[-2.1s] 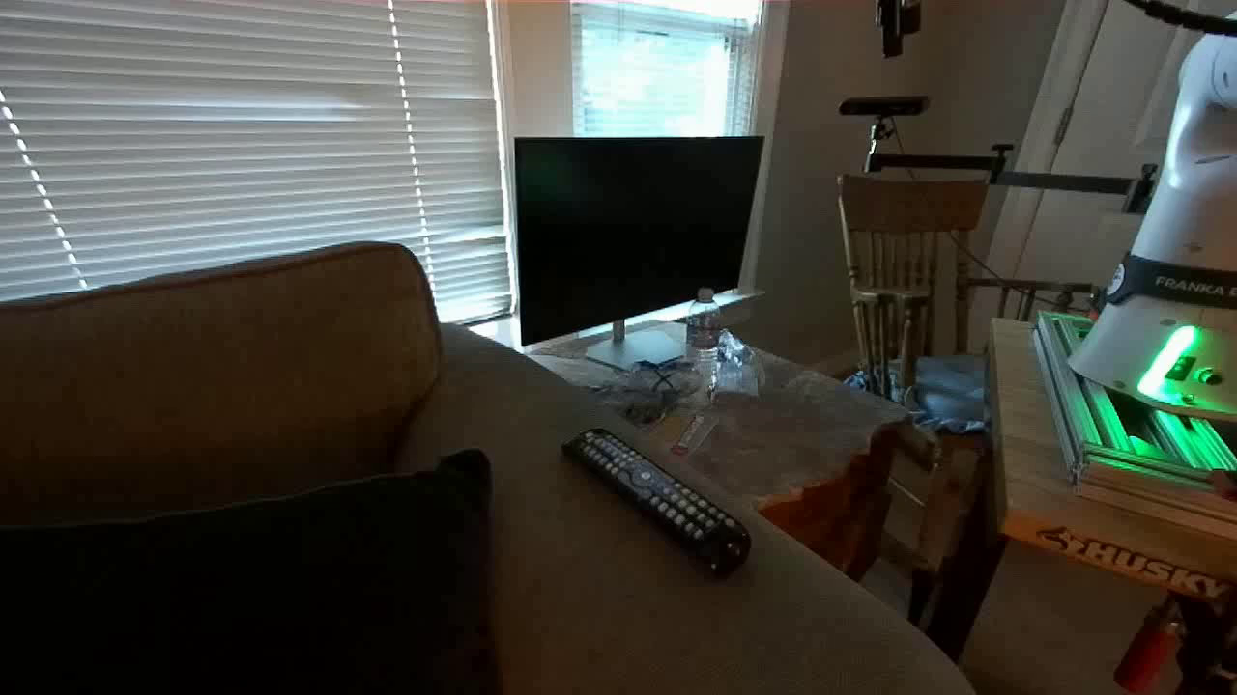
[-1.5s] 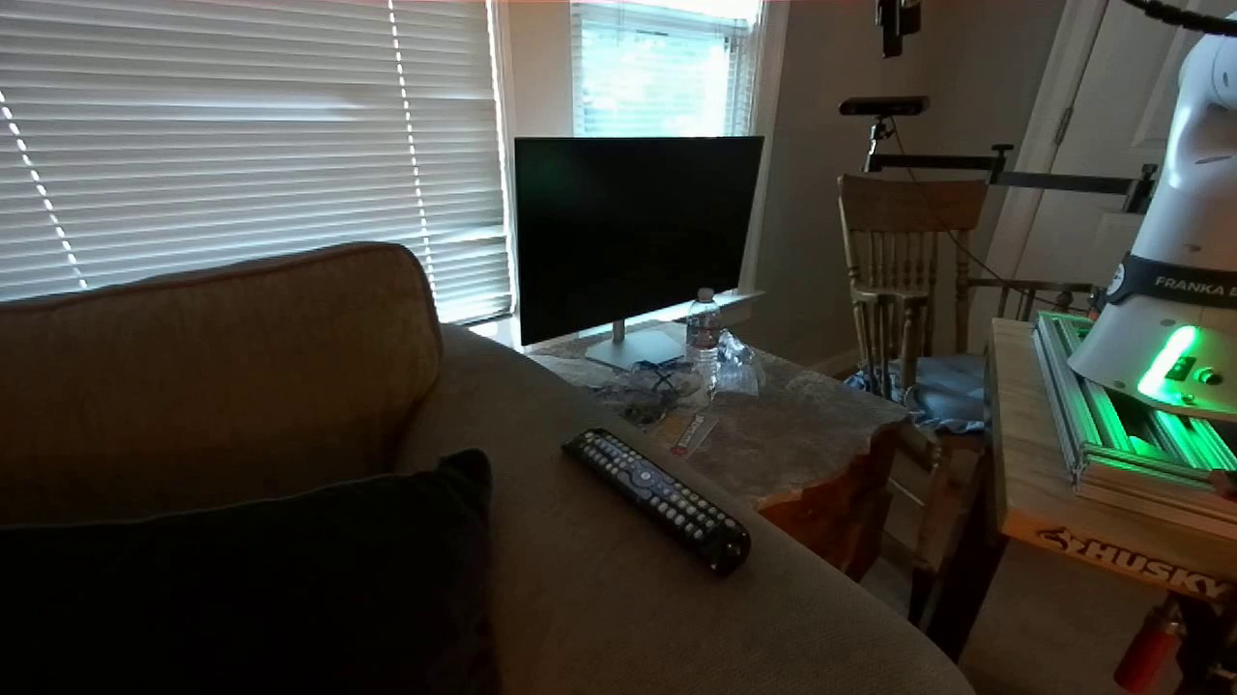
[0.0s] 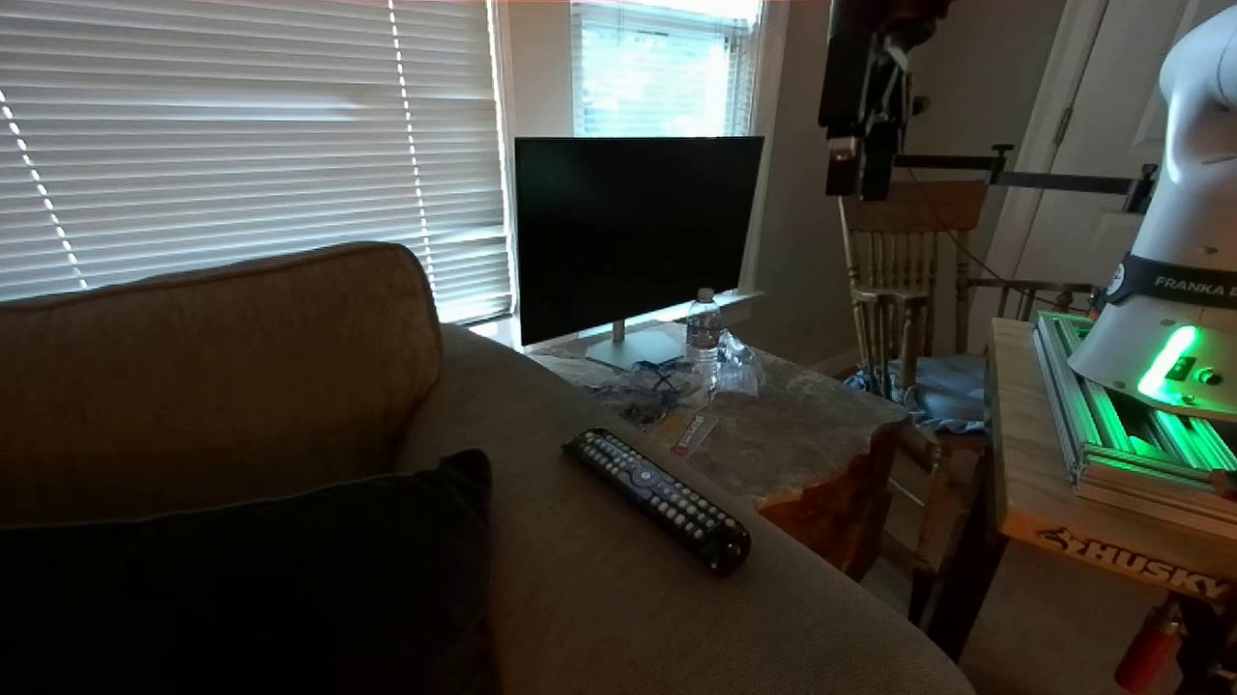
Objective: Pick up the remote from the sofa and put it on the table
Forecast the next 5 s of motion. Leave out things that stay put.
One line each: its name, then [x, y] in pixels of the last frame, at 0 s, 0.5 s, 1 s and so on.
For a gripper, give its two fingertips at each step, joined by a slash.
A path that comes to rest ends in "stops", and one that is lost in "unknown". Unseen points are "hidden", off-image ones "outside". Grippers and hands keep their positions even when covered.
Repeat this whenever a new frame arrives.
gripper: [871, 200]/[840, 195] [821, 288]/[776, 299] [807, 310]/[760, 325] [803, 324]/[755, 340] [771, 359]/[719, 375] [726, 392]/[675, 417] [701, 431]/[642, 465] [694, 457]/[635, 497] [684, 453]/[628, 496] [688, 459]/[633, 502] [689, 465]/[635, 509]

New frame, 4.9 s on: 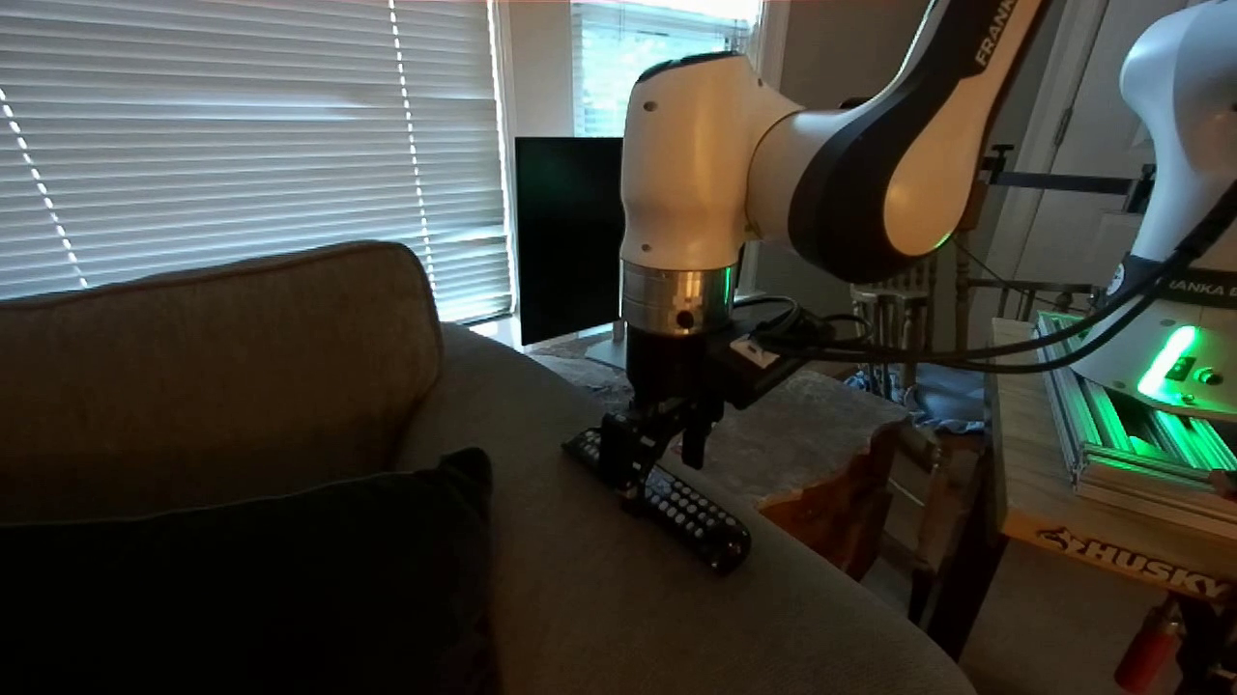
black remote control: [657, 498] [658, 495] [660, 493] [662, 487] [679, 431] [699, 373] [727, 346] [749, 335] [755, 325] [768, 335] [783, 346]
gripper: [690, 465]/[635, 509] [685, 469]/[631, 511] [671, 485]/[638, 510] [674, 481]/[642, 506] [690, 425]/[663, 445] [708, 366]/[687, 381] [742, 343]/[722, 355] [761, 334]/[740, 344] [761, 321]/[743, 332] [775, 333]/[757, 344] [794, 345]/[777, 357]

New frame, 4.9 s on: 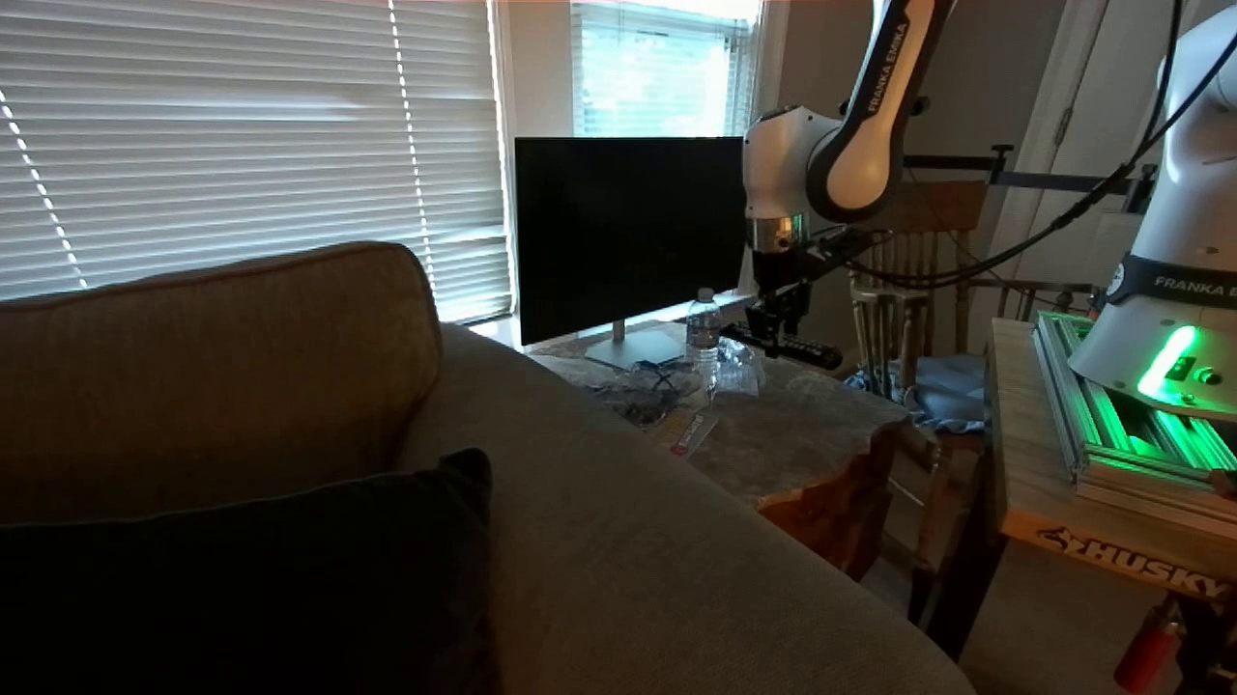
black remote control: [781, 346] [789, 348] [797, 351] [800, 354] [802, 353] [806, 354] [810, 356] [811, 361] [809, 368] stops
gripper: [789, 342]/[772, 355] [800, 345]/[782, 358] [803, 345]/[787, 359] [806, 349]/[790, 363] [807, 348]/[791, 362] [818, 349]/[802, 363] [822, 351]/[806, 364] [820, 358]/[805, 371] [817, 365]/[802, 378] [815, 367]/[800, 380] [821, 356]/[795, 378]

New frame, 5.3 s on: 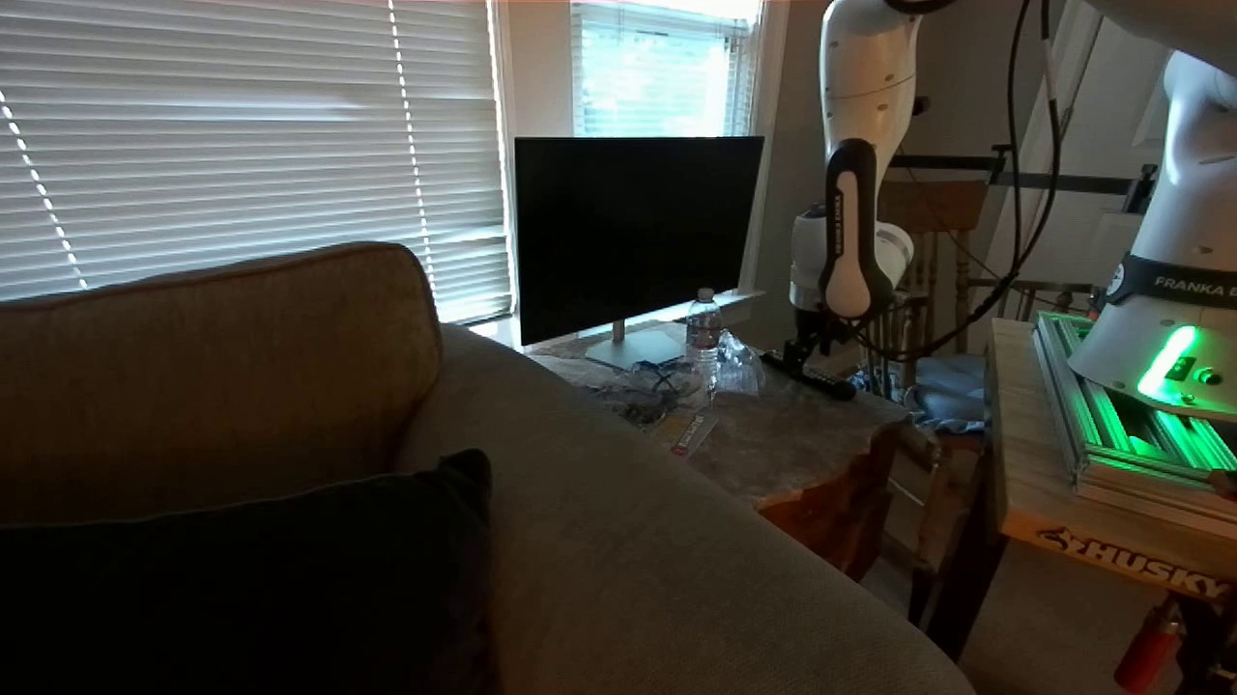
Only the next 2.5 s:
gripper: [822, 353]/[797, 376] [840, 343]/[815, 365] [854, 329]/[827, 348] [850, 310]/[821, 324] [841, 290]/[812, 301] [834, 277]/[805, 288]

